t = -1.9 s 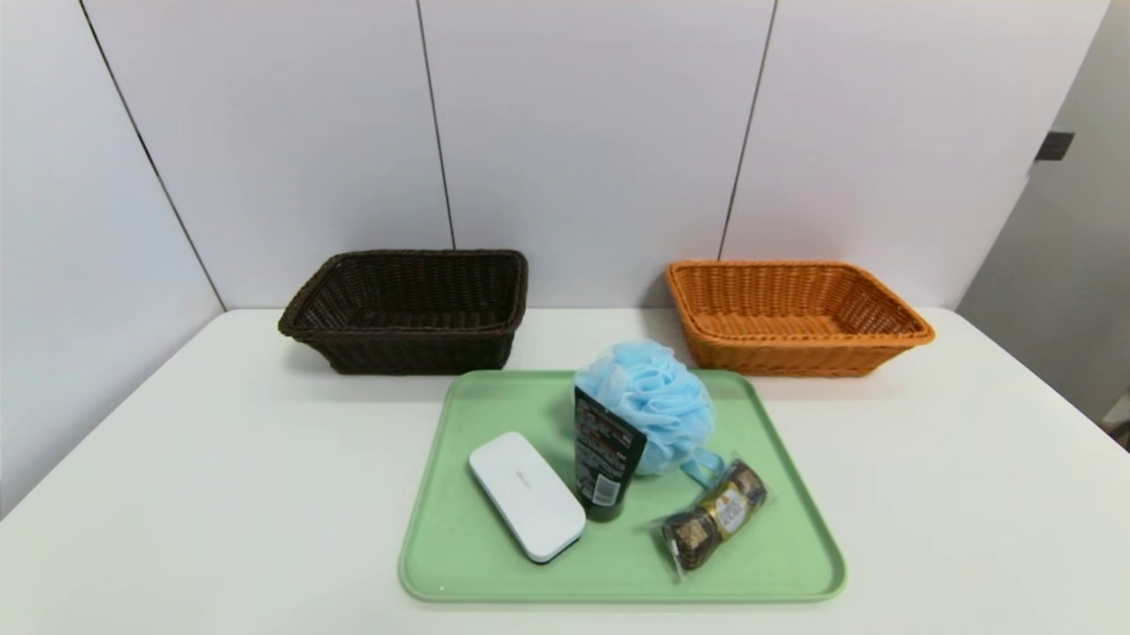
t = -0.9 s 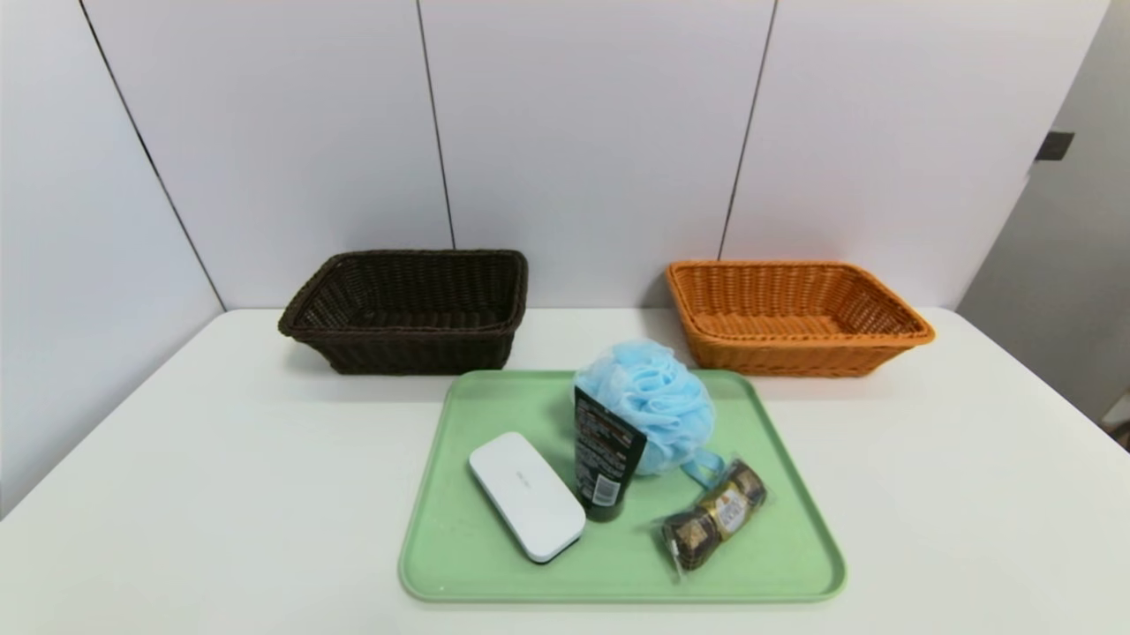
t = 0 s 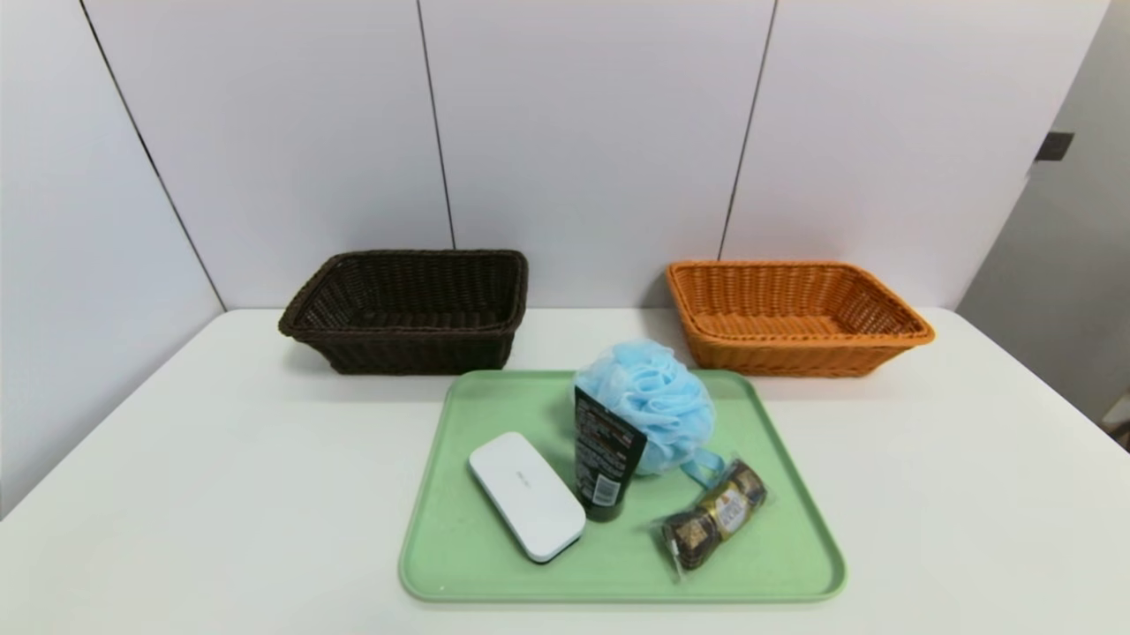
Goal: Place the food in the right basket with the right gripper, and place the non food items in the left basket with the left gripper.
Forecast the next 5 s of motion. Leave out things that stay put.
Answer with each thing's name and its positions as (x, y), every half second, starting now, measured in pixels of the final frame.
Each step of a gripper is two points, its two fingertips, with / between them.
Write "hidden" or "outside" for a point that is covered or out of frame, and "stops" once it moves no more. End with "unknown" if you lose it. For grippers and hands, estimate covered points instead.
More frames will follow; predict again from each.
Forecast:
left gripper: outside (69, 439)/(69, 446) (191, 309)/(191, 314) (322, 295)/(322, 300) (438, 331)/(440, 336) (466, 362)/(484, 369) (493, 394)/(528, 402) (511, 424)/(563, 430) (488, 445)/(563, 439) (471, 463)/(563, 447) (477, 469)/(562, 452)
right gripper: outside outside (1110, 269)/(1110, 274) (1001, 259)/(1001, 266) (922, 296)/(922, 303) (901, 310)/(901, 317) (880, 323)/(880, 330) (863, 335)/(863, 342) (861, 343)/(861, 350) (860, 350)/(860, 357) (859, 352)/(859, 359)

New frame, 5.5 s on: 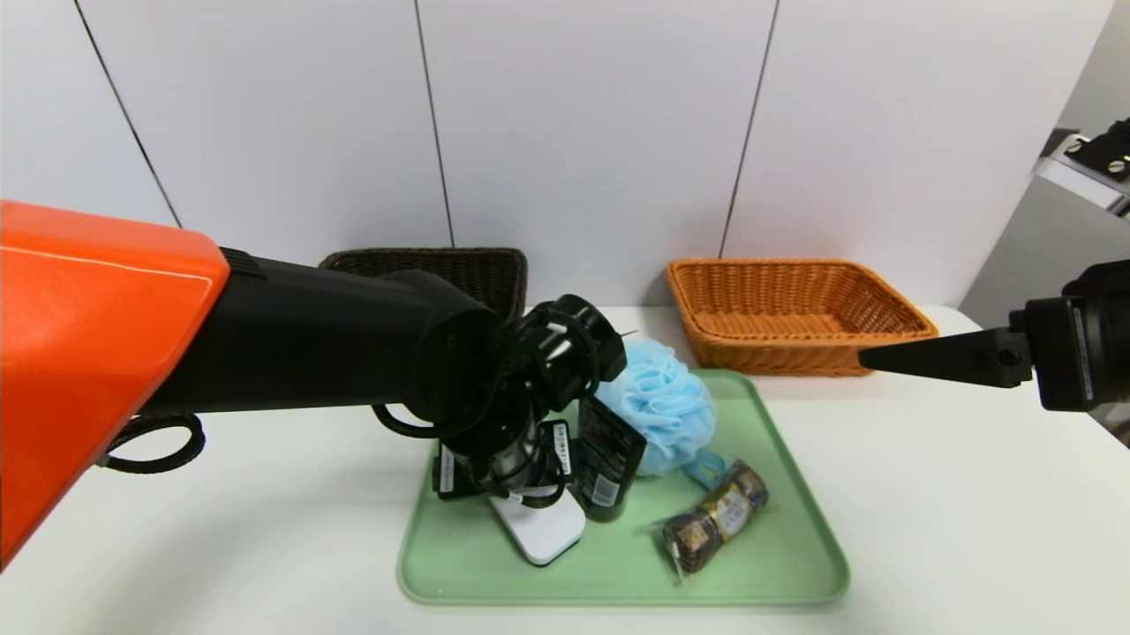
white flat case: (526, 496) (526, 496) (526, 496) (526, 496) (526, 496) (526, 496) (522, 500) (518, 504) (501, 472) (475, 414) (406, 322)
left gripper: (482, 474)/(561, 457) (481, 479)/(561, 462) (481, 483)/(560, 467) (480, 488)/(560, 471) (479, 493)/(561, 473) (479, 498)/(561, 475) (480, 498)/(557, 481) (483, 497)/(551, 490) (467, 466)/(536, 461) (439, 407)/(511, 406) (371, 315)/(443, 319)

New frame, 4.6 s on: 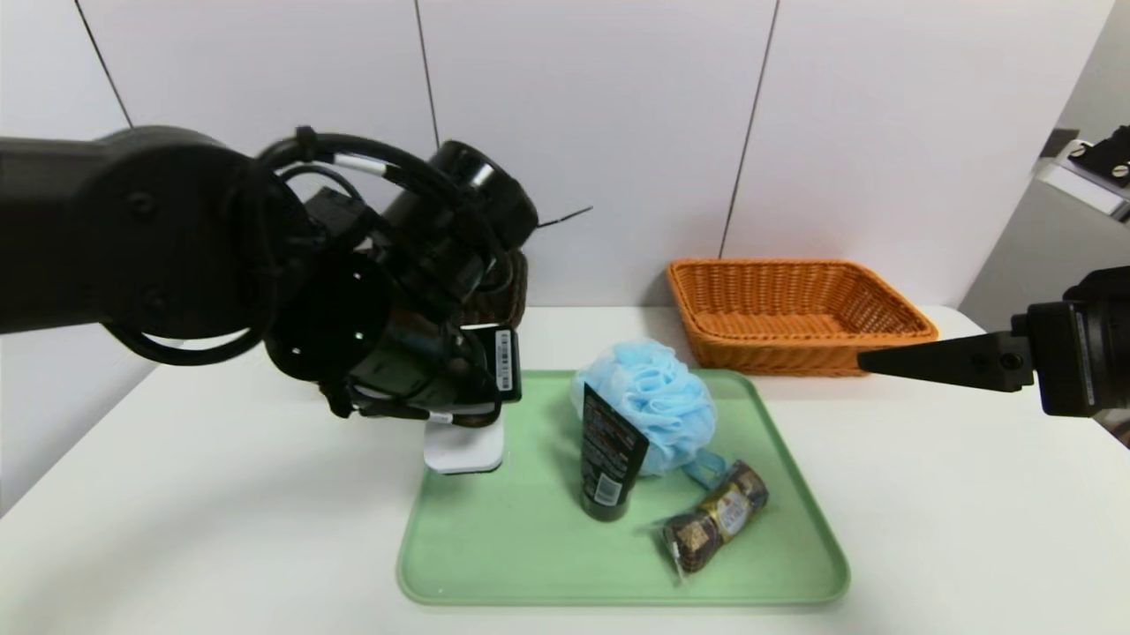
white flat case: (468, 399) (393, 305) (353, 254) (352, 241) (366, 266) (385, 302) (385, 310) (383, 318) stops
left gripper: (433, 392)/(505, 392) (358, 298)/(430, 304) (327, 247)/(385, 259) (338, 223)/(373, 256) (354, 246)/(383, 281) (371, 281)/(398, 313) (359, 244)/(402, 277) (364, 199)/(398, 220) (411, 256)/(443, 277) (469, 337)/(501, 363) (518, 406)/(560, 445)
right gripper: (858, 358)/(858, 365) (858, 358)/(858, 365) (858, 362)/(858, 369) (858, 365)/(858, 372) (859, 369)/(859, 376) (860, 373)/(860, 380) (864, 375)/(864, 383) (871, 374)/(871, 381) (878, 373)/(878, 380) (884, 371)/(884, 378) (893, 368)/(893, 375)

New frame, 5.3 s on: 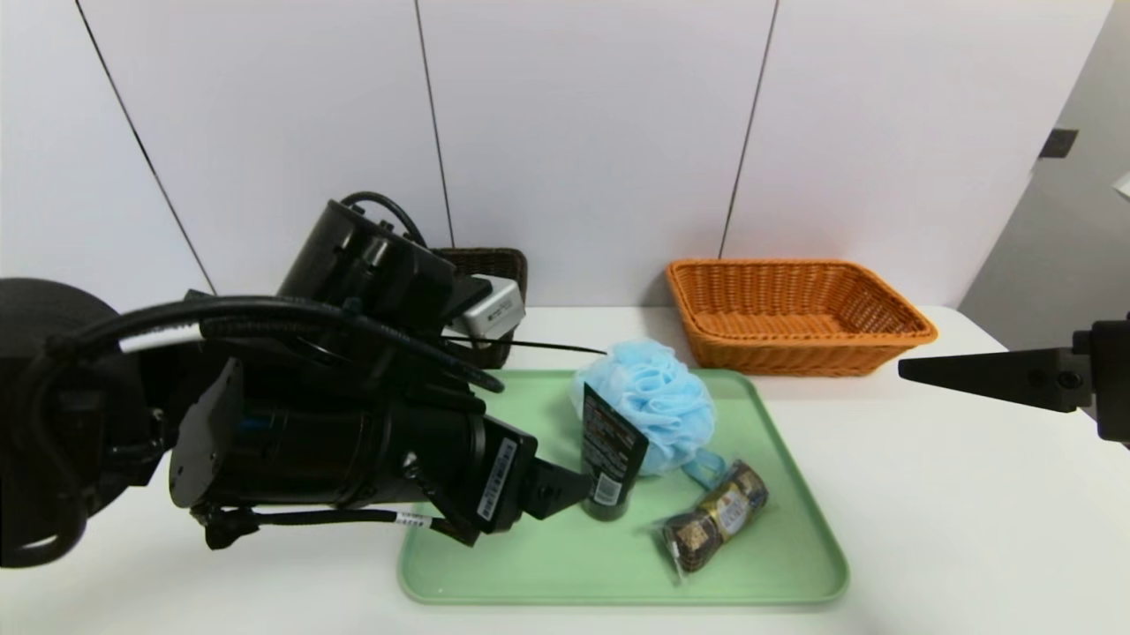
black cosmetic tube: (609, 453) (609, 453) (609, 453) (611, 454) (619, 453) (614, 435) (554, 356) (475, 253) (446, 222) (454, 254) (465, 281)
left gripper: (539, 432)/(593, 485) (559, 437)/(636, 510) (575, 436)/(661, 505) (600, 440)/(673, 492) (626, 452)/(658, 474) (616, 440)/(641, 456) (559, 363)/(585, 378) (481, 258)/(508, 270) (449, 225)/(475, 238) (457, 255)/(481, 267) (462, 278)/(490, 293)
right gripper: (899, 365)/(899, 372) (899, 374)/(899, 381) (902, 374)/(902, 382) (904, 378)/(904, 385) (906, 379)/(906, 386) (910, 381)/(910, 388) (914, 380)/(914, 387) (914, 380)/(914, 387) (913, 384)/(913, 391) (912, 391)/(912, 399) (911, 400)/(911, 407)

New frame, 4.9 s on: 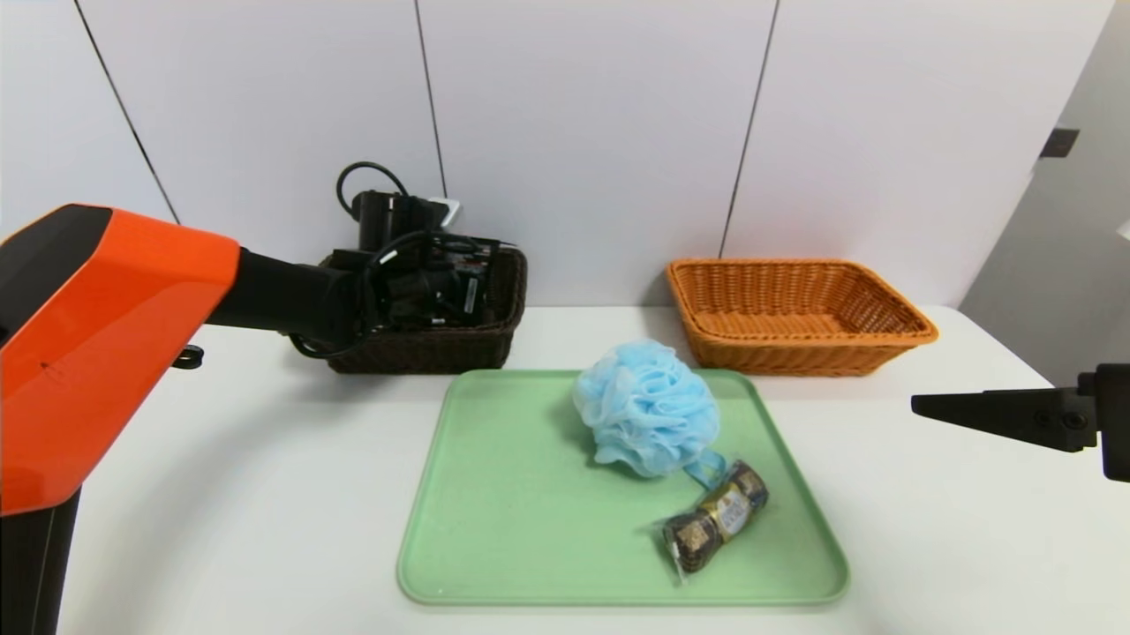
blue bath pouf: (648, 407) (648, 407) (648, 407) (648, 407) (648, 407) (648, 407) (648, 407) (648, 408) (648, 412) (647, 409) (640, 383)
left gripper: (464, 279)/(489, 293) (448, 272)/(496, 298) (431, 247)/(478, 268) (413, 190)/(452, 206) (427, 196)/(463, 212) (505, 251)/(547, 272) (584, 305)/(632, 333) (645, 354)/(699, 386) (640, 377)/(697, 414) (636, 391)/(693, 429) (635, 368)/(677, 396)
right gripper: (911, 400)/(911, 407) (911, 400)/(911, 407) (913, 400)/(913, 407) (921, 407)/(921, 414) (923, 415)/(923, 422) (929, 415)/(929, 422) (935, 416)/(935, 423) (940, 416)/(940, 423) (945, 416)/(945, 423) stops

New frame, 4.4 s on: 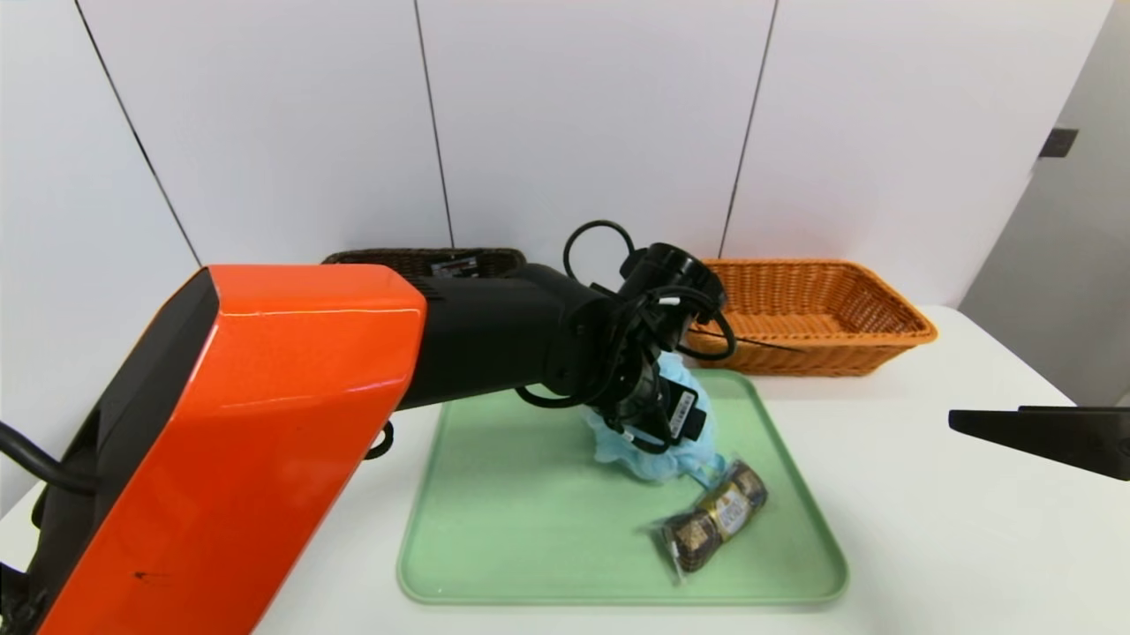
blue bath pouf: (648, 415) (642, 388) (635, 362) (610, 320) (507, 217) (390, 197) (333, 218) (346, 249) (359, 279) (364, 291) (364, 291)
left gripper: (636, 395)/(696, 436) (635, 372)/(680, 402) (634, 350)/(665, 369) (614, 310)/(632, 321) (514, 203)/(526, 213) (388, 181)/(400, 191) (321, 187)/(336, 198) (321, 183)/(344, 200) (321, 180)/(353, 202) (333, 199)/(368, 220) (370, 266)/(395, 282)
right gripper: (948, 416)/(948, 423) (953, 417)/(953, 424) (957, 418)/(957, 425) (960, 418)/(960, 425) (960, 418)/(960, 425) (952, 416)/(952, 423) (947, 415)/(947, 422) (950, 415)/(950, 422) (952, 415)/(952, 422) (951, 412)/(951, 419) (918, 399)/(918, 406)

